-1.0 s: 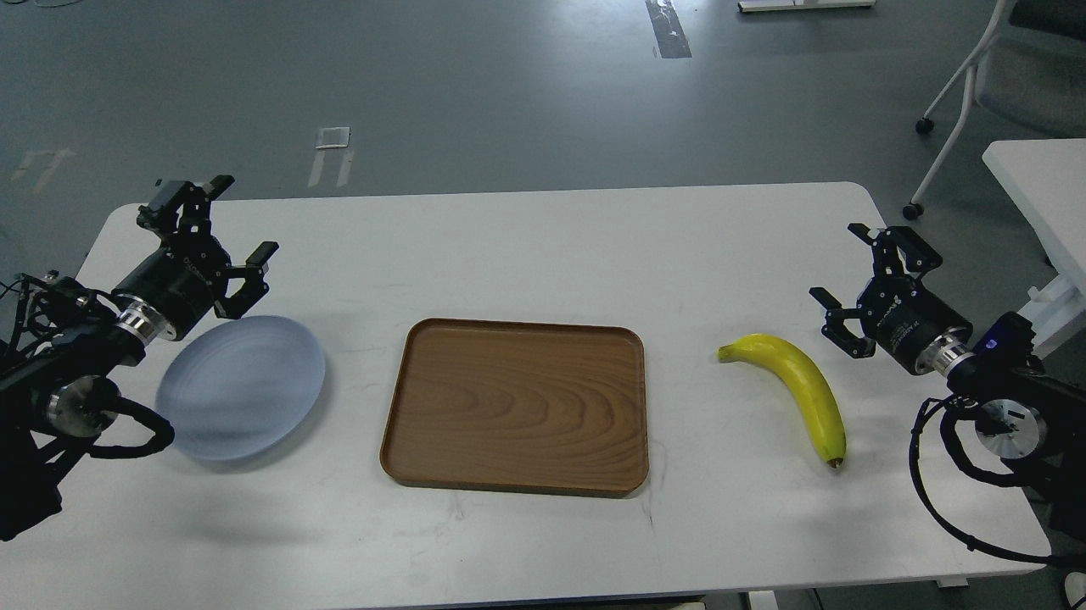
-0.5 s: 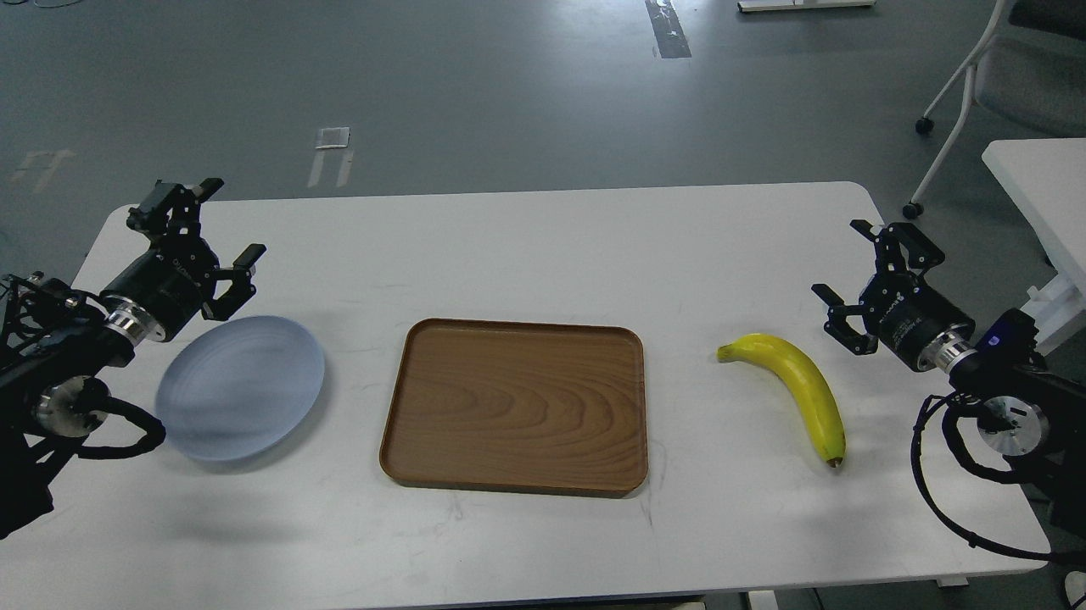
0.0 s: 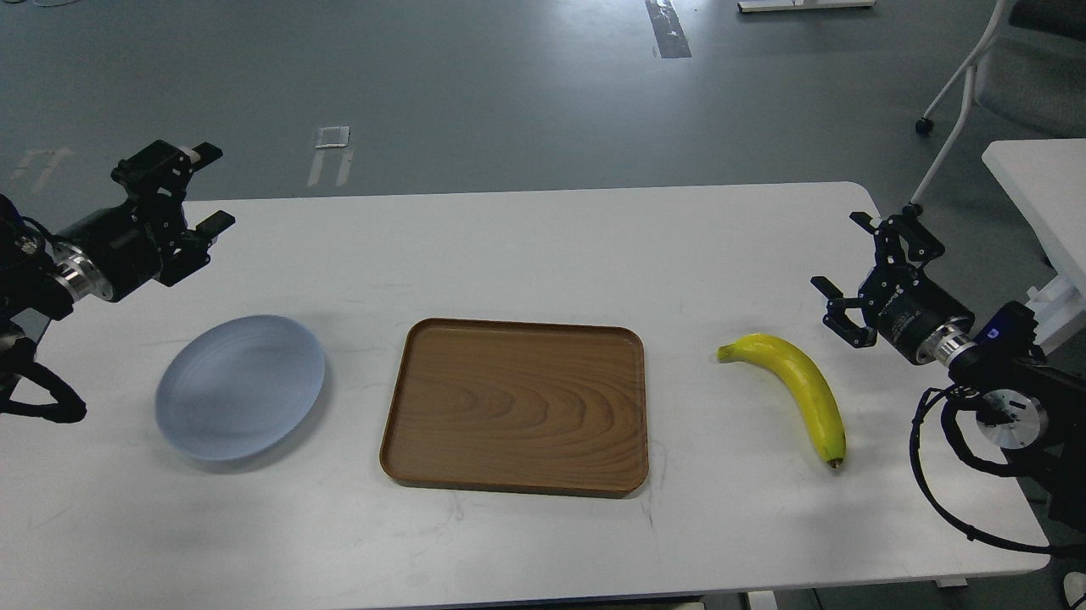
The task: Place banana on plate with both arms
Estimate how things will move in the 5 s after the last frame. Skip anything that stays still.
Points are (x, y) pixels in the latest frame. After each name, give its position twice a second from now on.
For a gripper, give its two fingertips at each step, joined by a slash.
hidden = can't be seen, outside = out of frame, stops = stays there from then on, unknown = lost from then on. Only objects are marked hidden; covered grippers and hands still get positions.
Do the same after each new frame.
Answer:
light blue plate: (241, 388) (241, 388) (241, 388) (242, 387) (242, 387) (312, 359) (487, 336) (537, 366) (543, 388) (546, 398) (546, 398)
robot's left gripper: (216, 146)/(228, 208) (277, 306)/(226, 296) (197, 381)/(137, 374) (183, 385)/(167, 385) (174, 379)/(174, 379) (218, 305)/(218, 305) (425, 259)/(425, 259) (511, 321)/(511, 321) (510, 346)/(493, 337) (538, 259)/(491, 259) (328, 104)/(354, 171)

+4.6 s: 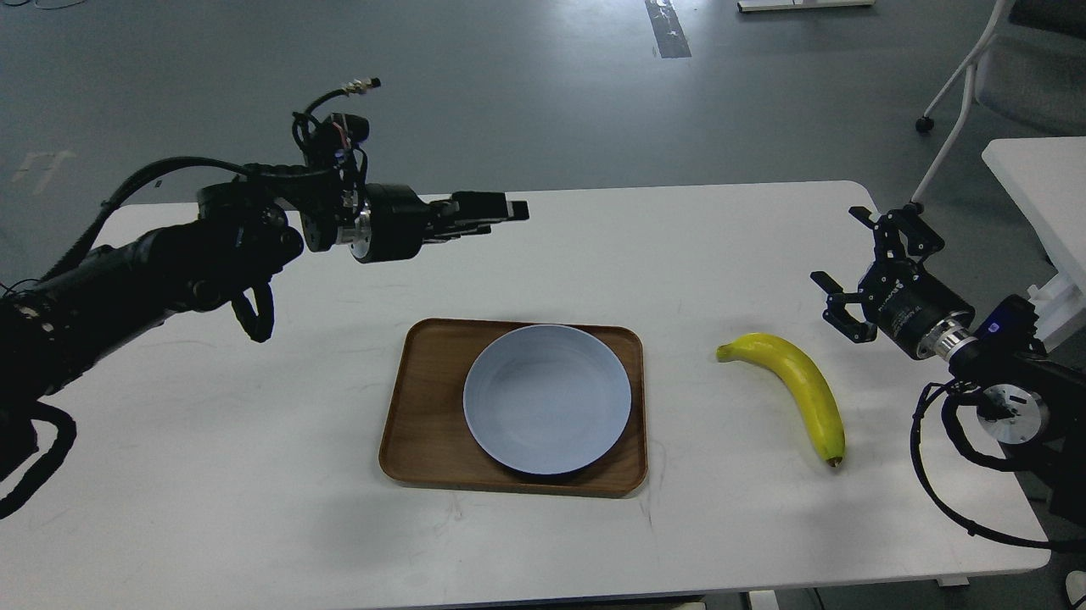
yellow banana: (798, 388) (798, 388) (798, 388) (798, 388) (798, 388) (798, 386) (796, 349) (623, 321) (548, 367) (555, 383) (553, 388)
robot's left gripper: (519, 186)/(480, 212) (272, 122)/(310, 187) (235, 143)/(279, 205) (230, 141)/(275, 203) (224, 137)/(270, 199) (221, 136)/(268, 198) (219, 135)/(266, 198) (218, 130)/(266, 192) stops
robot's right gripper: (861, 208)/(822, 268) (852, 211)/(816, 271) (805, 177)/(812, 233) (802, 350)/(854, 343) (784, 379)/(833, 358) (799, 387)/(808, 382) (808, 354)/(812, 353) (637, 316)/(641, 314) (553, 375)/(562, 371) (557, 386)/(572, 379) (545, 386)/(591, 364)

